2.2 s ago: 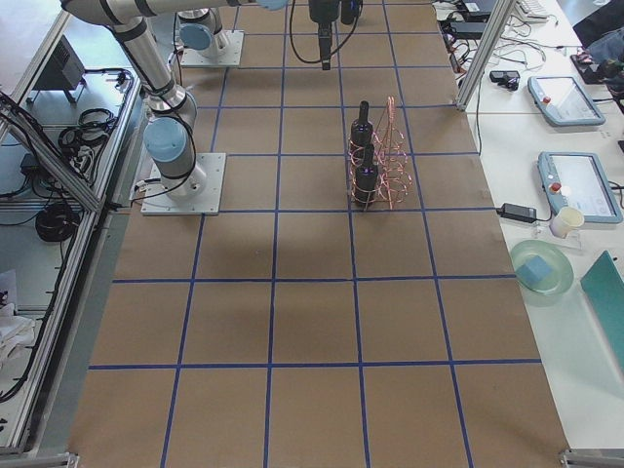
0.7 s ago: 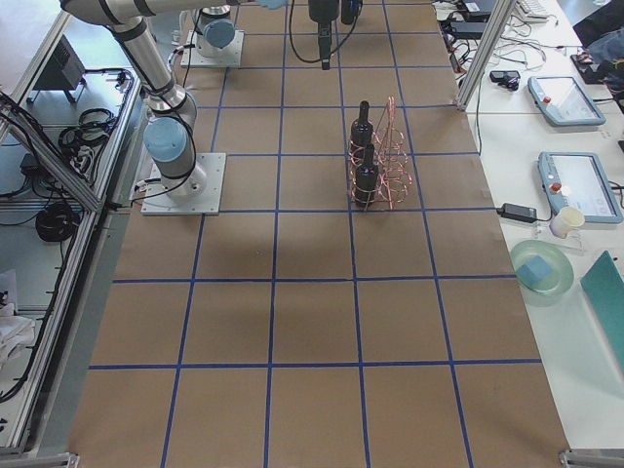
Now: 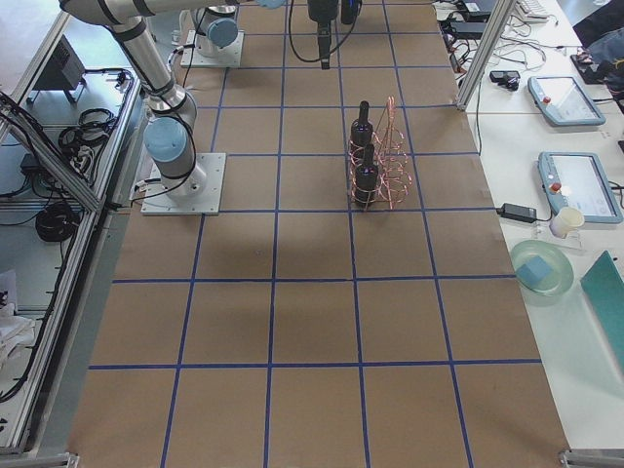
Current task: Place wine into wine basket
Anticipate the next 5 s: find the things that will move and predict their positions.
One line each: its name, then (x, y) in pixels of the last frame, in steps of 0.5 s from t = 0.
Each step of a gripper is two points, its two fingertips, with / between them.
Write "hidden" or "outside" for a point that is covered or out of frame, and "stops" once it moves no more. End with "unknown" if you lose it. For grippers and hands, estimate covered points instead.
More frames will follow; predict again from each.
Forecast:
dark wine bottle: hidden hidden hidden hidden hidden hidden hidden (342, 9) (335, 25) (321, 42) (310, 55)
robot's left gripper: outside outside outside outside outside outside outside outside outside (311, 18)/(314, 23) (305, 36)/(308, 40)

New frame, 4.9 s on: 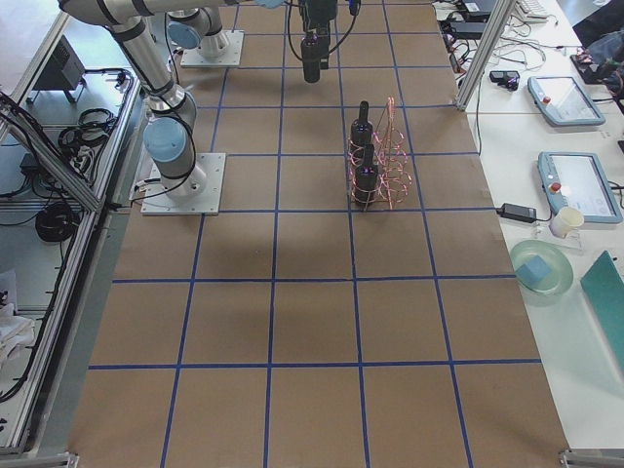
dark wine bottle: (311, 55) (306, 58) (301, 59) (299, 58) (298, 58) (297, 60) stops
robot's left gripper: (306, 33)/(309, 38) (301, 39)/(304, 44) (299, 38)/(301, 43) (297, 36)/(299, 42) (296, 38)/(298, 44) (296, 40)/(298, 45) (295, 41)/(297, 46) (294, 42)/(296, 47) (295, 34)/(300, 46) (304, 20)/(308, 35) outside/(329, 1)
robot's right gripper: (325, 52)/(324, 70) (325, 52)/(325, 70) (326, 51)/(326, 70) (328, 51)/(327, 69) (329, 51)/(329, 69) (330, 51)/(329, 69) (330, 51)/(330, 69) (331, 50)/(329, 69) (331, 49)/(327, 68) (332, 47)/(328, 65) (331, 39)/(328, 59)

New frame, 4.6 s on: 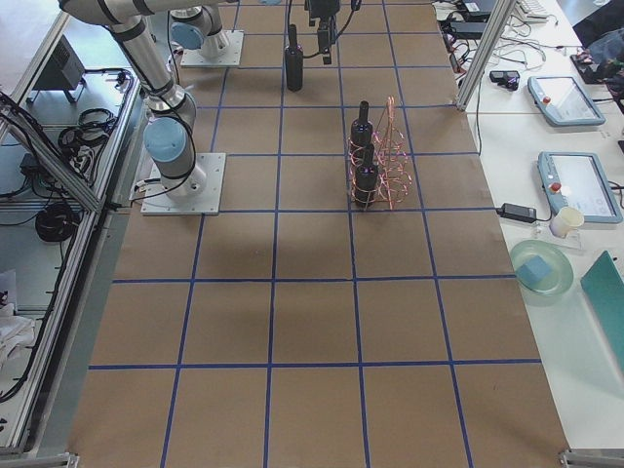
dark wine bottle: (293, 62) (293, 62) (293, 62) (293, 62) (293, 62) (293, 62) (293, 62) (293, 62) (295, 62) (300, 62) (310, 82)
robot's left gripper: (307, 14)/(312, 28) outside outside outside outside outside outside outside outside outside outside
robot's right gripper: (332, 46)/(328, 65) (330, 37)/(327, 56) (328, 22)/(325, 41) (316, 12)/(309, 28) (302, 18)/(295, 32) (296, 24)/(290, 37) (293, 30)/(289, 40) (293, 33)/(290, 40) (293, 33)/(291, 38) (300, 30)/(298, 35) (309, 44)/(308, 50)

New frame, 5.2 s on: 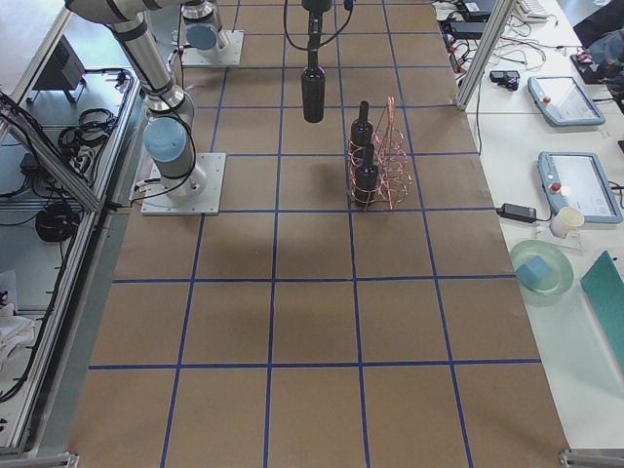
dark wine bottle: (313, 90) (338, 104) (352, 114) (362, 121) (372, 128) (371, 135) (369, 144) (368, 152) stops
robot's right gripper: (313, 53)/(313, 59) (339, 67)/(339, 74) (354, 78)/(353, 85) (367, 89)/(367, 96) (376, 93)/(376, 101) (375, 100)/(375, 108) (372, 108)/(373, 116) (372, 120)/(373, 128) (371, 122)/(372, 130) (367, 96)/(367, 117) (335, 60)/(336, 80)

